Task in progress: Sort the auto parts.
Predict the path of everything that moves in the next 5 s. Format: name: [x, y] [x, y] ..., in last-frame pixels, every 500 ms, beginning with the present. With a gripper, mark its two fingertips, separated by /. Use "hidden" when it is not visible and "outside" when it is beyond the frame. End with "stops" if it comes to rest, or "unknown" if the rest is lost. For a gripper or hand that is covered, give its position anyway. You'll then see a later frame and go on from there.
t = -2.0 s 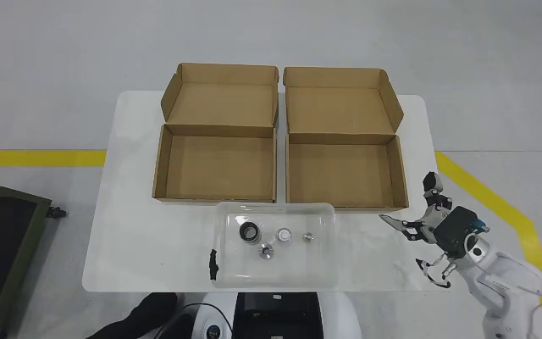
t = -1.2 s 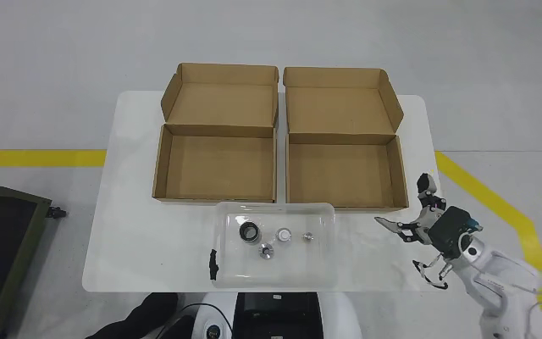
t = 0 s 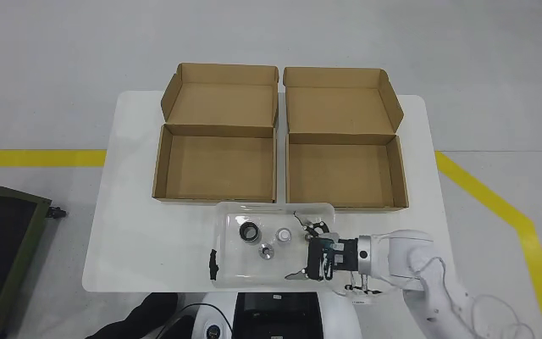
white plastic bottle: [284, 236] [284, 236] [284, 236] [284, 236] [285, 223] [305, 178] [331, 148] [331, 152] [318, 170] [314, 170] [311, 171]
robot's right gripper: [287, 281]/[292, 216] [285, 273]/[290, 212] [279, 261]/[281, 220] [277, 245]/[278, 229] [278, 237]/[280, 218] [292, 188]/[301, 167] [326, 154]/[340, 130] [313, 164]/[323, 142] [309, 176]/[317, 160] [305, 176]/[311, 162] [303, 175]/[309, 162]

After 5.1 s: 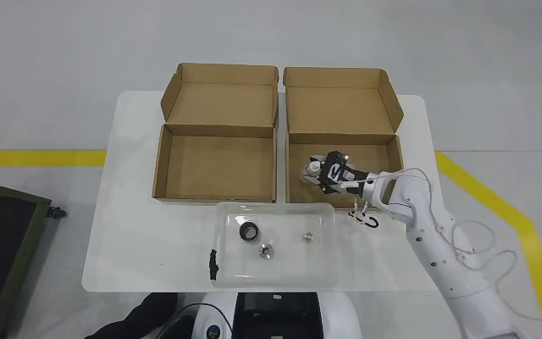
small yellowish part with silver end: [308, 237] [308, 237] [308, 237] hidden hidden hidden [308, 237] [308, 237] [300, 234] [281, 224] [273, 194]
robot's right gripper: [303, 176]/[309, 162] [301, 186]/[318, 145] [297, 205]/[314, 143] [294, 259]/[297, 193] [304, 271]/[300, 211] [309, 271]/[303, 215] [307, 255]/[303, 218] [306, 248]/[302, 224] [299, 239]/[298, 230] [274, 230]/[275, 219] [265, 203]/[268, 191]

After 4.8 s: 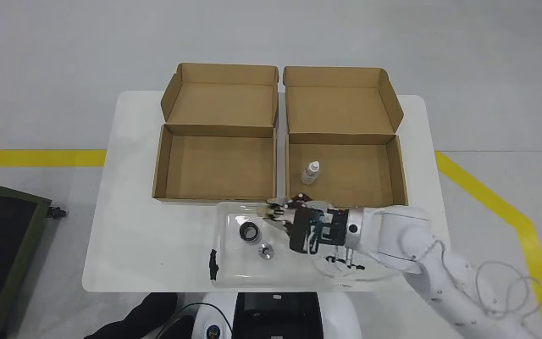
small yellowish part with silver end: [270, 212] [277, 168] [294, 140] [299, 158] [319, 178] [337, 187] [340, 185] hidden hidden hidden [333, 199]
robot's right gripper: [264, 217]/[266, 205] [270, 177]/[274, 163] [287, 145]/[294, 130] [287, 161]/[292, 147] [308, 188]/[311, 177] [331, 193]/[334, 183] [331, 183]/[333, 175] [328, 180]/[330, 172] [321, 187]/[326, 167] [324, 183]/[330, 159] [323, 190]/[332, 160]

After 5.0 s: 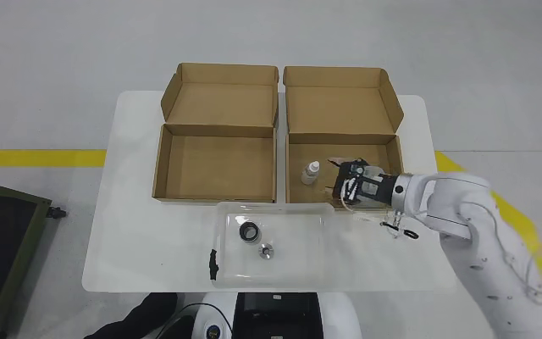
silver metal cylinder: [266, 251] [266, 251] [266, 251] [266, 251] [266, 251] [266, 251] [265, 250] [259, 241] [271, 208] [290, 179] [303, 167]
robot's right gripper: [323, 190]/[332, 160] [292, 241]/[295, 201] [281, 265]/[279, 225] [273, 273]/[270, 235] [266, 270]/[263, 239] [264, 266]/[261, 239] [261, 259]/[259, 243] [257, 252]/[256, 234] [259, 217]/[263, 196] [287, 185]/[295, 160] [303, 176]/[314, 150]

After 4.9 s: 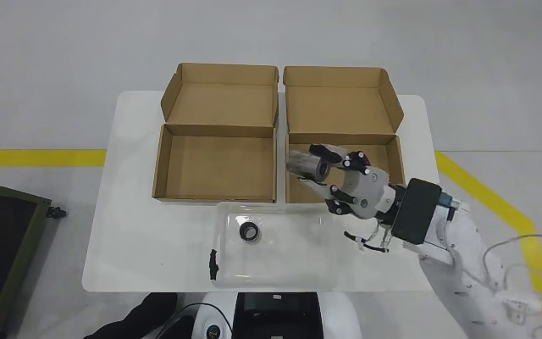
silver metal cylinder: [307, 166] [287, 173] [266, 180] [246, 186] hidden hidden hidden hidden hidden [229, 178] [229, 178]
robot's right gripper: [300, 177]/[311, 151] [279, 191]/[287, 168] [254, 202]/[259, 184] [240, 193]/[244, 177] [226, 188]/[229, 173] [221, 183]/[224, 168] [223, 186]/[225, 171] [217, 184]/[222, 154] [214, 202]/[217, 164] [238, 262]/[233, 206] [252, 274]/[246, 218]

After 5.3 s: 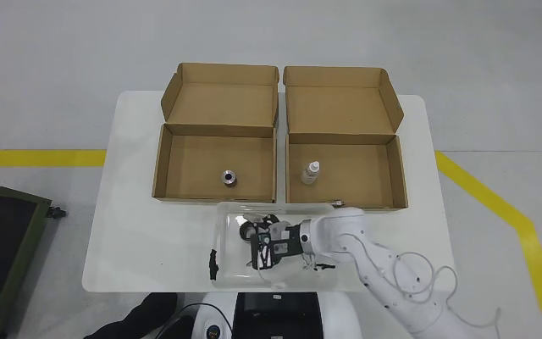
large black cylindrical bushing: [249, 231] [249, 231] [247, 231] [254, 215] [268, 189] [275, 176] [274, 182] [261, 186] [252, 179] [250, 176] [248, 173]
robot's right gripper: [250, 267]/[247, 215] [246, 259]/[244, 213] [242, 243]/[242, 219] [239, 241]/[240, 214] [248, 212]/[254, 178] [281, 191]/[293, 150] [274, 194]/[284, 157] [248, 210]/[253, 180] [242, 194]/[248, 169] [239, 184]/[245, 161] [241, 183]/[247, 161]

